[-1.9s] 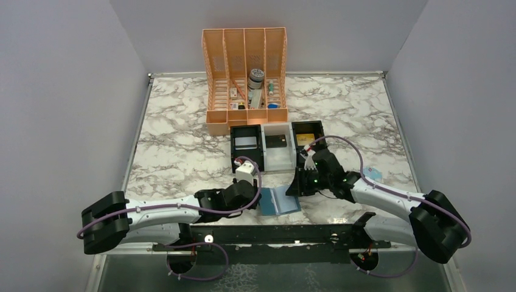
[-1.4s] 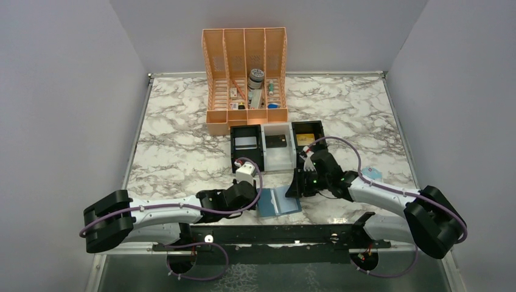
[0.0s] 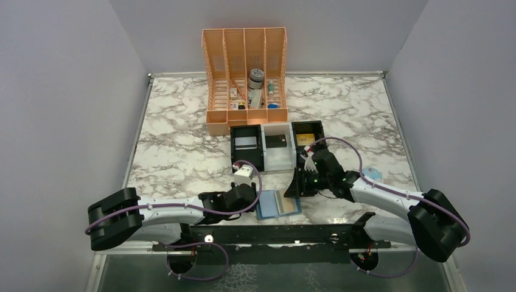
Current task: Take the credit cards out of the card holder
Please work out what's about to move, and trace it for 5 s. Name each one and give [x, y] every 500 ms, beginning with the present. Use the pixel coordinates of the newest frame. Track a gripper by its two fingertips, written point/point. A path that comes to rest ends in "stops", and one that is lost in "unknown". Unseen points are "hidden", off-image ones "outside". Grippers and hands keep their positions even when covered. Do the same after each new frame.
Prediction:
robot's left gripper: [253, 197]/[258, 199] [247, 192]/[260, 195] [244, 190]/[260, 192] [238, 189]/[254, 191] [249, 203]/[259, 205] [256, 213]/[265, 215] [257, 216]/[263, 217] [256, 210]/[264, 211] [261, 207]/[264, 207] [265, 205]/[267, 206] [267, 205]/[267, 205]
robot's right gripper: [285, 195]/[291, 195] [282, 190]/[288, 190] [272, 189]/[276, 191] [263, 184]/[268, 184] [276, 195]/[281, 196] [276, 197]/[279, 197] [274, 201]/[278, 200] [272, 200]/[275, 200] [275, 200]/[278, 199] [279, 196]/[284, 196] [280, 195]/[282, 195]

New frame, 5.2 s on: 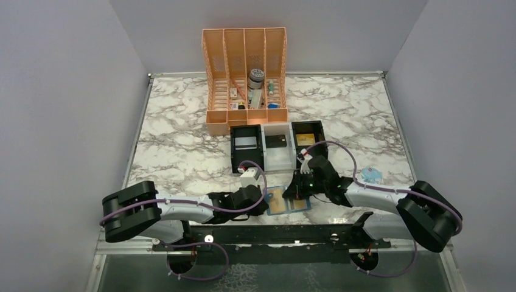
robot's left gripper: [267, 205]/[267, 205] [262, 206]/[262, 206] [255, 205]/[264, 206] [255, 204]/[266, 205] [254, 200]/[265, 201] [261, 203]/[264, 204] [262, 203]/[264, 203] stops

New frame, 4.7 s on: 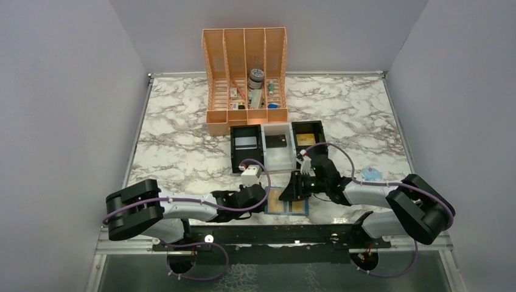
blue card holder: [286, 202] [286, 202] [287, 202] [290, 202] [292, 202] [290, 200] [289, 201] [290, 200] [294, 199] stops
gold credit card: [276, 201] [276, 201] [277, 201] [279, 200] [281, 200] [280, 203] [280, 203] [281, 203] [284, 201] stops
robot's left gripper: [265, 201]/[266, 201] [266, 201]/[266, 201] [262, 202]/[269, 203] [267, 203]/[270, 204] [269, 203]/[272, 204] [272, 213]/[273, 213] [260, 212]/[266, 213] [268, 208]/[277, 210] [275, 200]/[279, 201] stops
robot's right gripper: [280, 197]/[284, 197] [279, 196]/[284, 196] [280, 193]/[284, 193] [283, 194]/[288, 194] [285, 196]/[290, 196] [279, 194]/[283, 194] [283, 192]/[288, 191] [284, 194]/[288, 194] [288, 196]/[292, 196] stops

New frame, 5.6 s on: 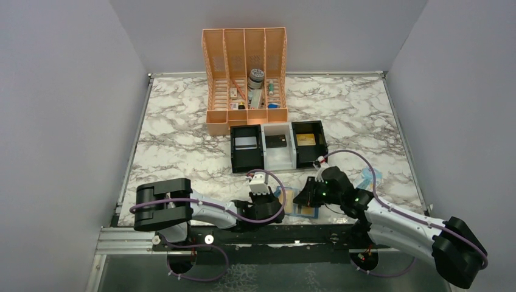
robot's left gripper: [275, 200]/[276, 200] [275, 200]/[277, 200] [275, 201]/[276, 201] [274, 202]/[275, 202] [273, 205]/[274, 205] [271, 207]/[272, 207] [269, 210]/[274, 209] [267, 214]/[273, 214] [272, 214]/[276, 215] [274, 212]/[278, 213] [272, 210]/[276, 211]

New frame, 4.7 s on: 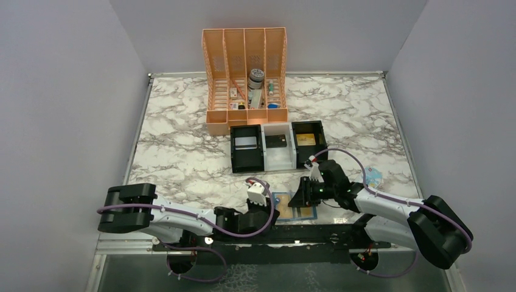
gold credit card: [285, 207] [285, 207] [285, 207] [285, 207] [285, 207] [289, 207] [290, 207] [291, 206] [295, 197] [292, 200] [289, 201]
robot's left gripper: [275, 211]/[279, 212] [278, 210]/[281, 211] [280, 212]/[281, 212] [279, 211]/[281, 212] [276, 211]/[279, 211] [280, 212]/[281, 212] [280, 211]/[281, 212] [278, 211]/[280, 211] [271, 210]/[273, 210] [262, 206]/[275, 208] [272, 205]/[282, 207]
robot's right gripper: [289, 204]/[293, 204] [289, 204]/[293, 204] [290, 203]/[294, 204] [290, 204]/[294, 205] [289, 205]/[293, 205] [289, 205]/[292, 205] [292, 206]/[293, 206] [296, 205]/[297, 205] [300, 195]/[301, 195] [295, 195]/[296, 195] [293, 201]/[294, 201]

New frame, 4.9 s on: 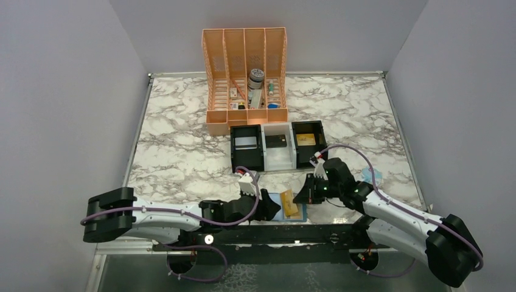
gold credit card: [289, 202] [290, 195] [291, 188] [303, 162] [312, 137] [295, 140] hidden hidden hidden hidden hidden
black and white three-bin tray: [278, 146] [278, 146] [278, 146] [278, 146] [277, 146] [271, 148] stops
robot's left gripper: [268, 203]/[280, 206] [280, 209]/[284, 209] [281, 209]/[284, 209] [269, 200]/[274, 200] [251, 196]/[259, 197] [235, 185]/[245, 185] [228, 183]/[239, 183] [227, 182]/[237, 182] [227, 180]/[236, 180] [226, 179]/[235, 179] [231, 178]/[239, 178]
robot's right gripper: [293, 201]/[294, 201] [292, 205]/[293, 206] [291, 204]/[291, 204] [307, 156]/[308, 156] [316, 138]/[318, 138] [297, 141]/[298, 140] [298, 141]/[299, 140] [293, 137]/[294, 136] [293, 133]/[294, 132] [294, 141]/[296, 132] [293, 142]/[295, 131]

